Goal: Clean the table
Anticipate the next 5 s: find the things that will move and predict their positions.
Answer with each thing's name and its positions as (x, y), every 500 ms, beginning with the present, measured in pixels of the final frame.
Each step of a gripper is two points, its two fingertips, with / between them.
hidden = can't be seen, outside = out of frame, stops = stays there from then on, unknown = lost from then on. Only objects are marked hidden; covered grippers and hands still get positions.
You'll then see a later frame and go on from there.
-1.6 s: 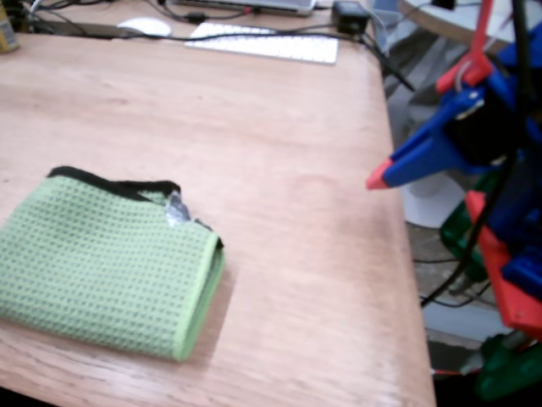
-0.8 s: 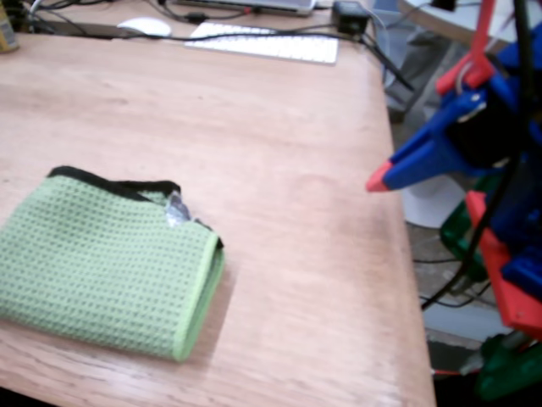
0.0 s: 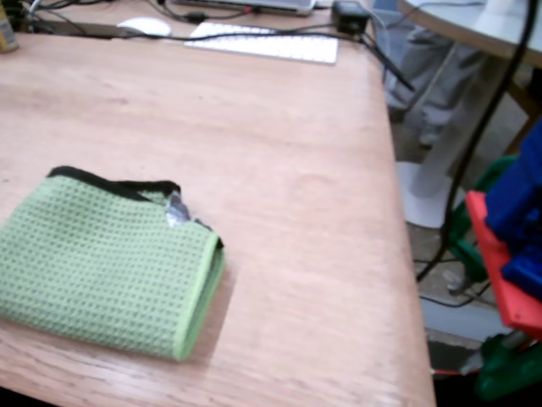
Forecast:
green cloth: (107, 263) (107, 263) (107, 263) (154, 266) (232, 272) (310, 277) (315, 233) (315, 153) (323, 59) (294, 63) (209, 218)
blue gripper with red tips: outside outside (105, 265)/(125, 202) (147, 262)/(163, 210) (218, 257)/(225, 224) (288, 251)/(287, 237) (298, 218)/(298, 209) outside outside outside outside

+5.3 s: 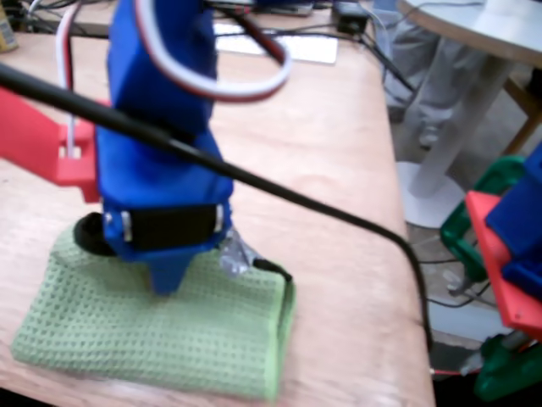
green cloth: (158, 310) (255, 188) (334, 90) hidden hidden (114, 222) (213, 161) (313, 101) (336, 98) (309, 135) (314, 237)
blue gripper with red tips: (166, 296)/(169, 284) (260, 177)/(262, 169) (335, 81)/(336, 77) outside outside (109, 190)/(118, 181) (213, 142)/(217, 135) (317, 94)/(317, 89) (330, 90)/(330, 85) (284, 116)/(287, 110) (297, 210)/(297, 201)

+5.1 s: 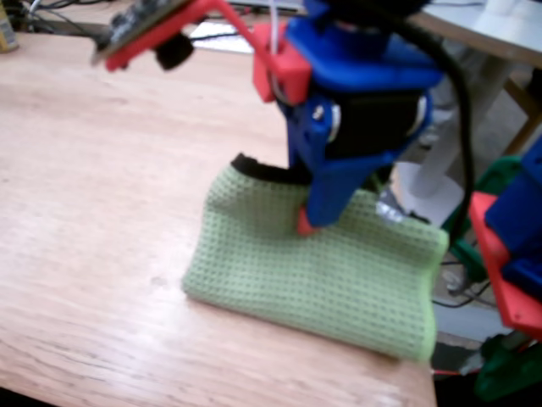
green cloth: (317, 261) (326, 275) (329, 296) (322, 328) (312, 320) (302, 302) (296, 292) stops
blue gripper with red tips: (303, 232)/(302, 222) (309, 254)/(306, 244) (311, 280)/(307, 269) (309, 313)/(304, 301) (325, 314)/(287, 270) (345, 307)/(266, 224) (362, 286)/(276, 198) (372, 245)/(332, 203) (380, 212)/(375, 207) (377, 210)/(373, 205) (373, 209)/(370, 203)

